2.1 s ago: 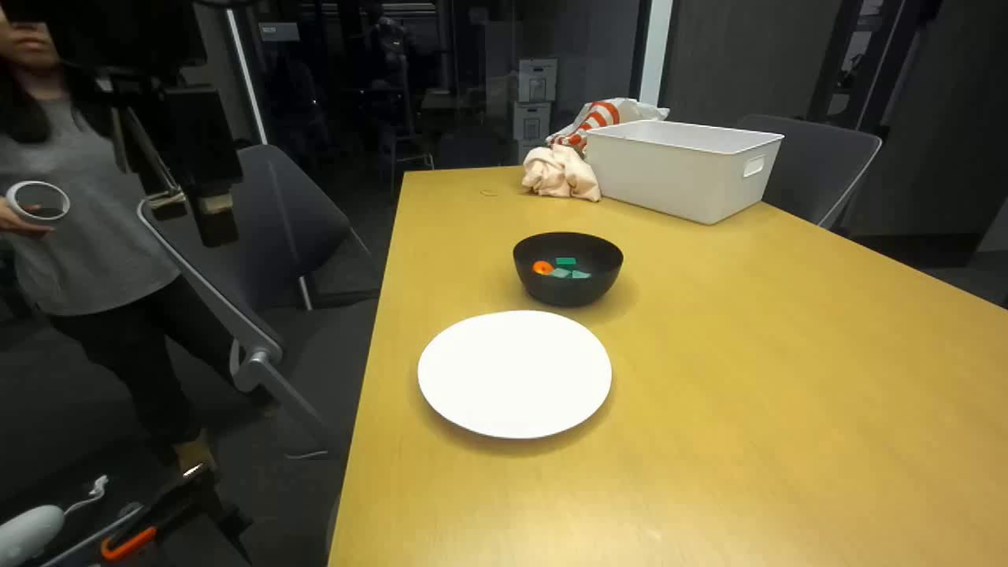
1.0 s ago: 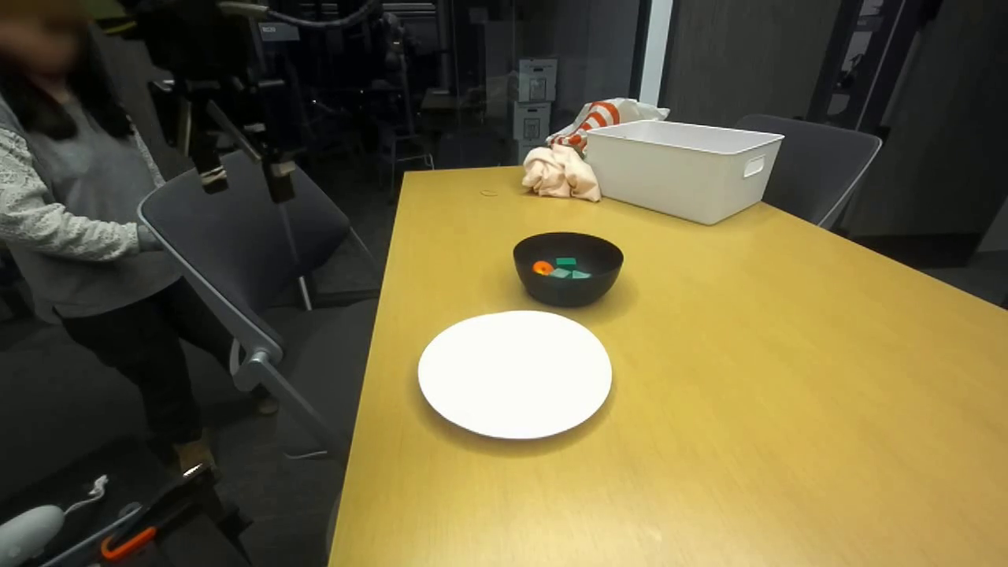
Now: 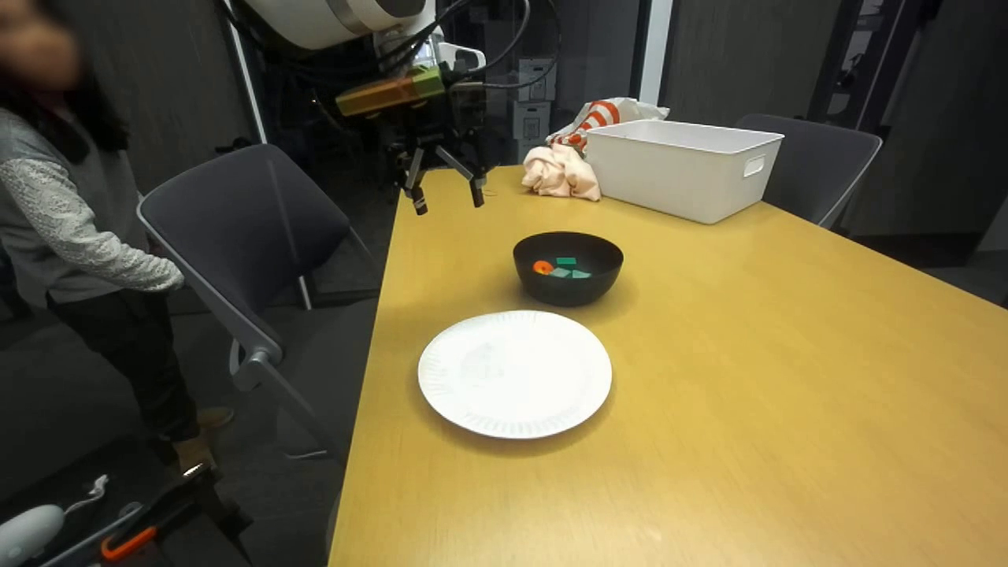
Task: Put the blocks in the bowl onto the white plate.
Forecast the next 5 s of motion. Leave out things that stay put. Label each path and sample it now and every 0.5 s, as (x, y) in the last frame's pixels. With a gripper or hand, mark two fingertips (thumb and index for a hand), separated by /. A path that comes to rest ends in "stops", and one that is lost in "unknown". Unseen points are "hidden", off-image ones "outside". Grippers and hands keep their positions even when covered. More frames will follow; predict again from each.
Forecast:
black bowl: (569, 268) (569, 268) (569, 268) (569, 268) (567, 268) (571, 264) (575, 258) (559, 252) (515, 237) (485, 209) (479, 190)
orange ring block: (542, 268) (542, 268) (542, 268) (542, 268) (541, 267) (547, 265) (553, 261) (537, 254) (495, 240) (466, 219) (457, 216)
large green block: (580, 277) (580, 277) (580, 277) (580, 277) (579, 277) (586, 269) (592, 260) (574, 257) (528, 250) (500, 232) (500, 225)
dark green block: (565, 263) (565, 263) (565, 263) (565, 263) (565, 263) (565, 258) (564, 249) (551, 243) (514, 231) (491, 208) (488, 199)
small green block: (561, 274) (561, 274) (561, 274) (561, 274) (560, 273) (571, 264) (583, 253) (567, 249) (527, 241) (504, 219) (506, 208)
yellow block: hidden hidden hidden hidden hidden hidden (571, 265) (554, 259) (510, 249) (482, 230) (478, 222)
white VR controller: hidden hidden hidden hidden hidden hidden (196, 295) (176, 272) (152, 260) (110, 257) (69, 274)
hand on the left: outside outside outside outside outside outside (194, 297)/(211, 310) (176, 275)/(191, 288) (152, 264)/(170, 278) (111, 260)/(127, 276) (70, 273)/(78, 292)
gripper: (479, 205)/(426, 213) (512, 210)/(461, 218) (520, 224)/(472, 230) (540, 236)/(492, 241) (538, 245)/(504, 247) (526, 246)/(522, 247) (531, 250)/(527, 250) (516, 231)/(512, 230) (479, 211)/(475, 210) (449, 175)/(445, 173) (443, 144)/(440, 142)

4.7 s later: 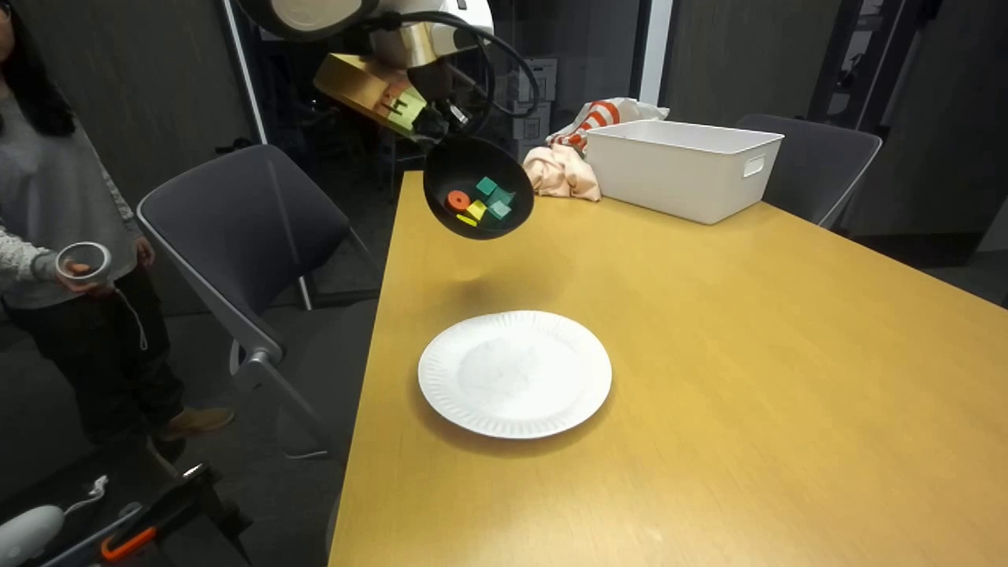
black bowl: (479, 187) (478, 193) (466, 206) (454, 213) (446, 220) (446, 242) (450, 231) hidden hidden hidden (460, 200)
orange ring block: (458, 200) (456, 229) (442, 242) (430, 249) (425, 247) hidden hidden hidden hidden hidden (460, 397)
large green block: (498, 211) (502, 236) (493, 252) (482, 261) (473, 267) (487, 313) (514, 343) hidden hidden hidden (526, 351)
dark green block: (487, 186) (487, 210) (476, 224) (465, 231) (459, 239) (461, 266) (471, 261) (477, 305) (482, 327) (487, 327) (492, 326)
small green block: (502, 197) (508, 217) (498, 230) (488, 237) (481, 244) (483, 271) (491, 269) hidden hidden hidden (506, 287)
yellow block: (477, 209) (478, 232) (465, 246) (453, 253) (446, 262) (456, 292) (489, 339) (498, 360) (498, 366) (498, 371) (498, 377)
yellow block: (466, 221) (473, 244) (460, 261) (448, 271) (444, 280) hidden hidden (487, 342) stops
white VR controller: (83, 265) (58, 282) (60, 307) (60, 330) (59, 346) (55, 354) (49, 361) (52, 366) (71, 339) (98, 296) (125, 254)
hand on the left: (85, 266)/(98, 285) (58, 280)/(63, 299) (61, 305)/(61, 323) (61, 326)/(57, 343) (61, 341)/(51, 357) (61, 347)/(46, 363) (57, 348)/(43, 368) (59, 351)/(46, 373) (78, 329)/(72, 349) (105, 297)/(108, 313) (131, 264)/(145, 277)
gripper: (442, 151)/(439, 150) (440, 147)/(438, 145) (423, 145)/(420, 142) (425, 160)/(422, 156) (416, 151)/(413, 146) (424, 189)/(421, 185) (434, 168)/(431, 163) (442, 146)/(438, 139) (450, 131)/(448, 125) (456, 139)/(453, 133) (438, 157)/(435, 153)

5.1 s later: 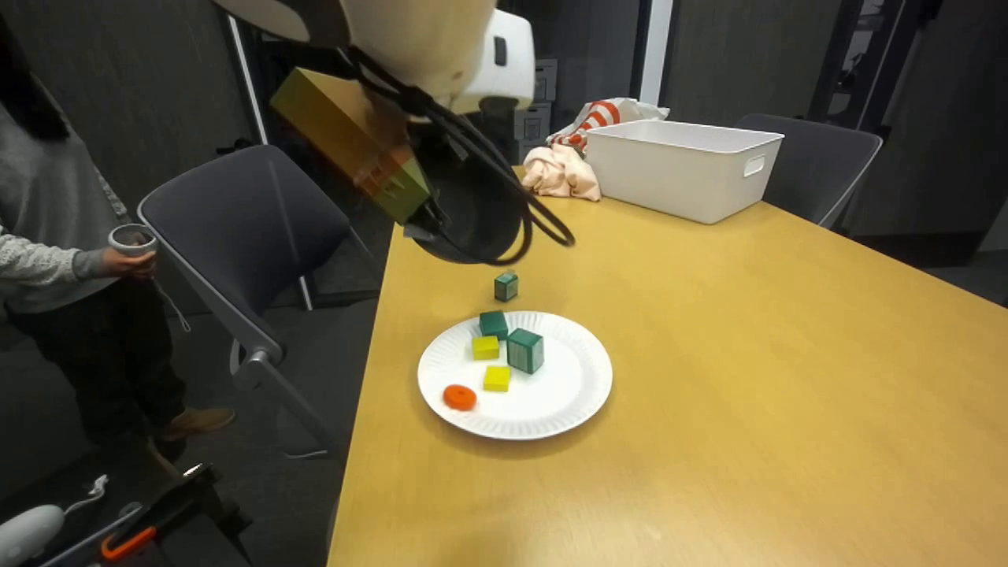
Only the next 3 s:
black bowl: (460, 200) (452, 200) (522, 223) (584, 191) (575, 169) (580, 203) (540, 274)
small green block: (506, 287) (506, 287) (506, 287) (506, 287) (506, 287) (503, 286) (458, 271)
white VR controller: (132, 243) (157, 246) hidden hidden hidden hidden (178, 294)
hand on the left: (139, 255)/(154, 268) (165, 256)/(179, 273) (186, 274)/(195, 285) outside outside outside (180, 299)/(200, 310)
hand on the right: outside (132, 241)/(139, 251) (124, 245)/(129, 258) (121, 240)/(126, 251) (117, 233)/(120, 244) (123, 238)/(129, 248) (142, 246)/(150, 255)
gripper: (422, 149)/(419, 146) (404, 162)/(400, 160) (471, 203)/(467, 203) (519, 177)/(515, 179) (517, 174)/(513, 176) (523, 193)/(519, 195) (500, 218)/(481, 224)

